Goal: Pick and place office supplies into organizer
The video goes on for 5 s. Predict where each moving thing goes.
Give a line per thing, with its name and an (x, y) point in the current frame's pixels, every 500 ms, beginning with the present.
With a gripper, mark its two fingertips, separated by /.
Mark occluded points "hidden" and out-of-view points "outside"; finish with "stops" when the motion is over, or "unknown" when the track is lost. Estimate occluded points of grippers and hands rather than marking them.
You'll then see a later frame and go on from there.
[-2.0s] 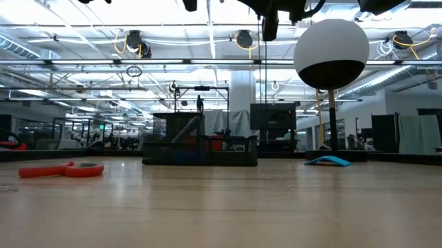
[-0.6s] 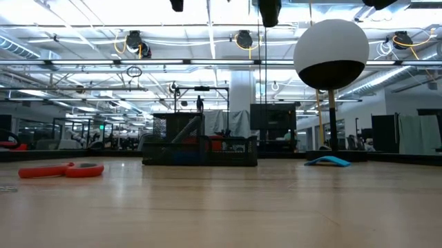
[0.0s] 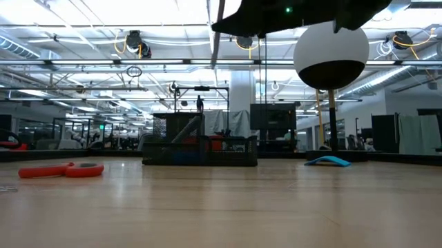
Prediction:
gray pen: (219, 25) (209, 51) (203, 76) (202, 86) (201, 100) (189, 122) (177, 136) stops
robot's left gripper: outside outside outside outside outside outside outside outside (153, 6)/outside (102, 89)/(61, 83) (57, 142)/(6, 144)
robot's right gripper: (214, 26)/(215, 26) (209, 45)/(210, 45) (200, 72)/(201, 72) (202, 85)/(202, 85) (201, 98)/(201, 98) (196, 106)/(197, 107) (196, 81)/(198, 84) (215, 31)/(215, 35) (227, 13)/(225, 18) stops

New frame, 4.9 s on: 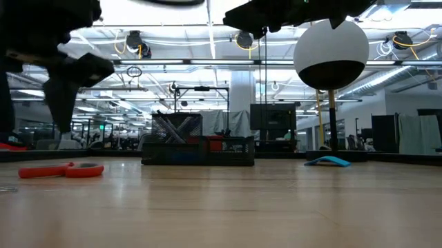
red-handled scissors: (59, 170) (56, 171) (48, 172) (44, 168) (61, 132) (94, 73) (122, 27) (133, 28) (144, 30) (153, 31) (160, 33)
robot's left gripper: (61, 131)/(10, 131) (42, 177)/outside (22, 190)/(0, 194) (5, 193)/(1, 194) (25, 130)/(24, 130) outside outside outside outside outside outside
robot's right gripper: (227, 14)/(225, 19) (227, 13)/(225, 18) (227, 13)/(225, 18) (227, 13)/(225, 18) outside/(223, 3) outside outside outside outside outside outside

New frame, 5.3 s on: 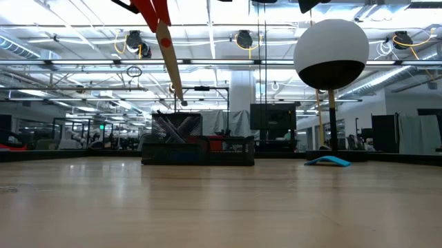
red-handled scissors: (162, 34) (171, 29) (193, 29) (215, 17) (225, 16) (209, 28) (199, 41) (197, 54) (195, 60) (191, 60) (187, 70)
robot's right gripper: outside outside outside outside outside (228, 0)/(228, 1) (208, 15)/(208, 16) (207, 35)/(207, 36) (207, 36)/(207, 36) (207, 35)/(207, 35) (194, 49)/(194, 49)

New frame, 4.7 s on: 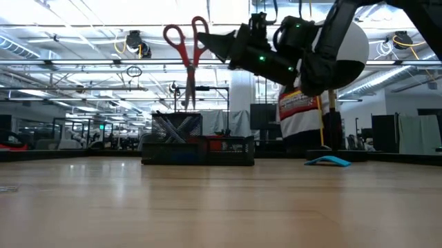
red-handled scissors: (189, 60) (186, 77) (184, 94) (182, 112) (168, 117) stops
robot's left gripper: outside outside outside outside outside outside outside outside (95, 20)/outside (17, 45)/outside (24, 63)/outside
robot's right gripper: (201, 36)/(201, 37) (195, 52)/(196, 53) (196, 84)/(196, 84) (188, 99)/(188, 100) (188, 95)/(189, 97) (194, 55)/(195, 57) (209, 25)/(208, 27) (211, 20)/(211, 22) (211, 21)/(211, 24) (211, 21)/(211, 23) (214, 13)/(213, 16)

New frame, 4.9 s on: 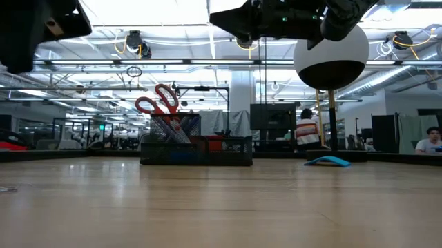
robot's left gripper: (19, 61)/outside outside (9, 124)/outside (57, 121)/(59, 108) (12, 128)/(11, 121) outside outside outside outside outside outside
robot's right gripper: (213, 15)/(212, 18) (222, 4)/(222, 7) (223, 8)/(222, 12) (223, 4)/(222, 7) stops

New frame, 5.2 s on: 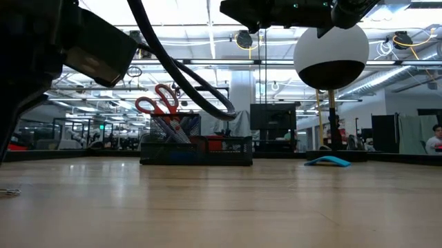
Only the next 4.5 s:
metal paper clip: (8, 192) (83, 108) (140, 38) (168, 30) (173, 71) (170, 122) hidden hidden hidden hidden
robot's left gripper: outside (84, 110)/(85, 107) (144, 20)/(146, 16) (168, 30)/(170, 27) (165, 72)/(167, 71) (167, 126)/(168, 126) (175, 128)/(177, 128) (172, 128)/(180, 128) (200, 69)/(208, 60) outside
robot's right gripper: (222, 3)/(222, 7) outside/(221, 2) outside outside outside outside outside outside outside (274, 35)/(275, 32)

